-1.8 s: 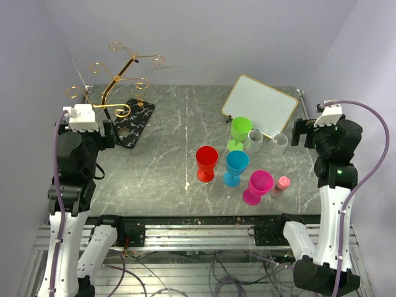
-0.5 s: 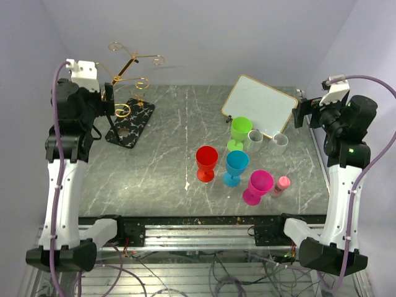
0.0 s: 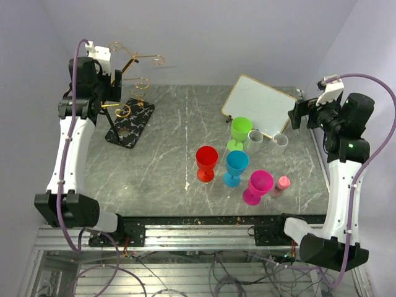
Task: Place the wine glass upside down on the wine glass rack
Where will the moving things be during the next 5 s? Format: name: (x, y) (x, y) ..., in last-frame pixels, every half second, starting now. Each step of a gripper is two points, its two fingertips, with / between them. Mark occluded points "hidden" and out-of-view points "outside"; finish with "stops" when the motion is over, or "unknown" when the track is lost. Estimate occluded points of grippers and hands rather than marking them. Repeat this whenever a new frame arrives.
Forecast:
gold wine glass rack with black base: (124, 106) (124, 106) (125, 107) (128, 108) (135, 109) (142, 113) (148, 117) stops
robot's left gripper: (92, 85)/(116, 89) (101, 88)/(117, 92) (110, 94)/(114, 95) (126, 97)/(130, 97) (137, 98)/(141, 98) (142, 99)/(146, 99) (148, 108)/(152, 107) (145, 108)/(152, 107) (135, 100)/(155, 102) (121, 89)/(144, 100) (119, 91)/(142, 103)
robot's right gripper: (289, 112)/(315, 104) (288, 114)/(314, 107) (287, 119)/(312, 111) (286, 120)/(311, 112) (286, 120)/(310, 113) (286, 121)/(310, 114) (286, 122)/(310, 114) (289, 125)/(313, 117) (286, 135)/(308, 125) (261, 163)/(272, 146) (260, 173)/(266, 163)

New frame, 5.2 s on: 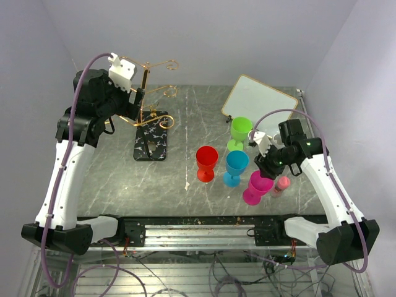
pink wine glass: (259, 187) (261, 178) (268, 145) (249, 107) (238, 87) (232, 89) (225, 89) (216, 89) (159, 62) (82, 53) (76, 69)
robot's left gripper: (118, 91)/(141, 103) (116, 90)/(139, 103) (124, 78)/(147, 91) (162, 80)/(176, 91) (193, 95)/(202, 101) (203, 96)/(206, 98) (206, 96)/(206, 96) (188, 88)/(188, 88) (122, 60)/(122, 60) (51, 57)/(51, 57) (59, 63)/(59, 63)
robot's right gripper: (261, 176)/(265, 168) (266, 167)/(267, 166) (280, 133)/(280, 132) (265, 95)/(265, 94) (255, 75)/(256, 74) (252, 79)/(253, 78) (251, 81)/(251, 80) (248, 92)/(260, 75) (257, 95)/(273, 74) (250, 116)/(264, 97) (244, 124)/(256, 104)

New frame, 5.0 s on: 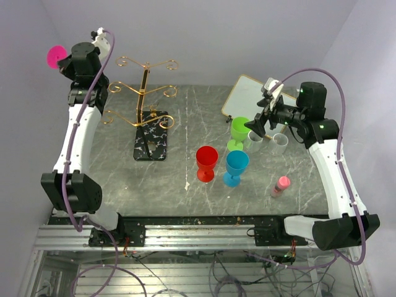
pink wine glass: (75, 69) (92, 74) (108, 77) (124, 81) (127, 79) (127, 75) (127, 71) (127, 71) (126, 71) (125, 71) (124, 74)
robot's left gripper: (59, 62)/(59, 62) (76, 65)/(76, 65) (96, 68)/(96, 68) (116, 65)/(116, 65) (124, 63)/(124, 63) (124, 59)/(124, 59) (122, 57)/(122, 57) (120, 58)/(120, 58) (119, 57)/(119, 57) stops
robot's right gripper: (244, 124)/(256, 104) (241, 133)/(251, 114) (240, 137)/(250, 117) stops

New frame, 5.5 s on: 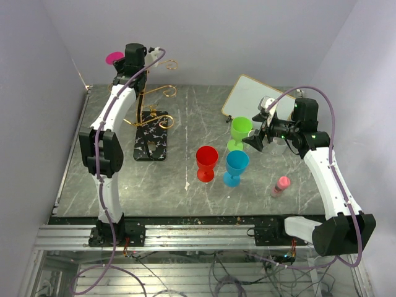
red wine glass: (207, 163) (207, 163) (207, 163) (207, 163) (207, 163) (207, 163) (207, 163) (207, 163) (206, 160) (206, 156) (205, 153)
robot's left gripper: (115, 62)/(115, 62) (119, 61)/(119, 61) (120, 63)/(120, 64) (120, 67)/(122, 69) (120, 64)/(124, 73) (113, 53)/(127, 71) (107, 56)/(127, 72) (100, 81)/(125, 95) (103, 89)/(127, 104) (105, 90)/(128, 104) (109, 91)/(132, 104)
robot's right gripper: (242, 139)/(252, 119) (242, 140)/(252, 120) (242, 140)/(252, 119) (242, 140)/(252, 120) (242, 140)/(252, 120) (241, 140)/(251, 120) (232, 135)/(241, 116) (214, 147)/(222, 131) (210, 153)/(215, 143) (209, 153)/(211, 149) (206, 142)/(207, 142)

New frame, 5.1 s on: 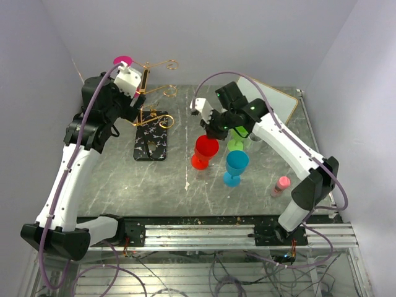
red wine glass: (205, 152) (224, 121) (225, 98) (217, 84) (214, 85) (213, 84) (210, 86) (204, 89) (172, 71) (166, 69) (175, 71)
robot's left gripper: (112, 90)/(135, 103) (128, 80)/(151, 92) (149, 72)/(168, 84) (164, 70)/(178, 80) (179, 87)/(188, 89) (186, 91)/(189, 91) (188, 92)/(188, 92) (178, 89)/(178, 89) (141, 71)/(141, 71) (139, 61)/(139, 61) (156, 57)/(156, 57)
robot's right gripper: (208, 138)/(208, 137) (236, 108)/(237, 107) (242, 76)/(243, 75) (234, 72)/(235, 71) (231, 70)/(231, 69) (229, 70)/(230, 69) (228, 73)/(229, 71) (226, 83)/(236, 66) (241, 91)/(255, 69) (236, 128)/(247, 109) (240, 128)/(251, 107)

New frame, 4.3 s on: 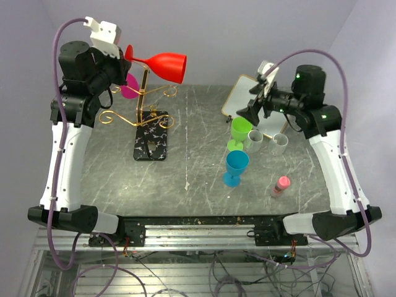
red wine glass: (161, 66) (171, 71) (180, 70) (183, 70) (182, 68) (181, 69) (178, 75) (176, 81) (170, 80) (170, 77) (171, 75)
robot's left gripper: (132, 63)/(132, 63) (147, 60)/(147, 60) (161, 55)/(161, 55) (163, 57)/(163, 57) (163, 55)/(163, 55) (161, 52)/(161, 52) (169, 62)/(169, 62) (167, 64)/(167, 64) (159, 64)/(159, 64) (160, 60)/(160, 60) (161, 59)/(161, 59)
robot's right gripper: (237, 111)/(249, 91) (238, 129)/(249, 108) (240, 129)/(251, 108) (239, 130)/(248, 110) (238, 129)/(247, 109) (241, 128)/(251, 107) (240, 129)/(250, 108) (240, 130)/(249, 110) stops

